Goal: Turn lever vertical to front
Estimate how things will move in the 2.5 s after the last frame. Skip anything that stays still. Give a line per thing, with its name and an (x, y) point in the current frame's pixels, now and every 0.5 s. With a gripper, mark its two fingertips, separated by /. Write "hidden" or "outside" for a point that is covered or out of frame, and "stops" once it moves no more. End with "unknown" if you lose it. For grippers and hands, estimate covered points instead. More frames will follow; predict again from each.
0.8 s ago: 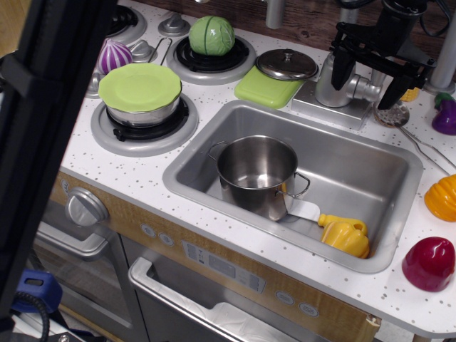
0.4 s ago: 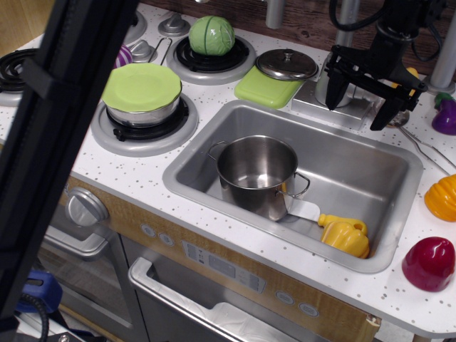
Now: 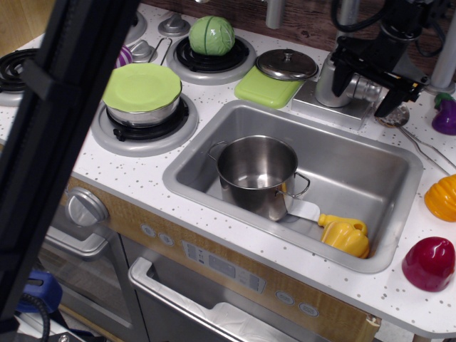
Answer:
grey faucet lever: (378, 73) (378, 73) (378, 73) (378, 73) (372, 87) (367, 102)
black robot gripper: (336, 96)/(378, 117) (355, 67)/(397, 90) (365, 58)/(399, 77) (371, 54)/(397, 68) (363, 79)/(387, 89) (355, 102)/(378, 111)

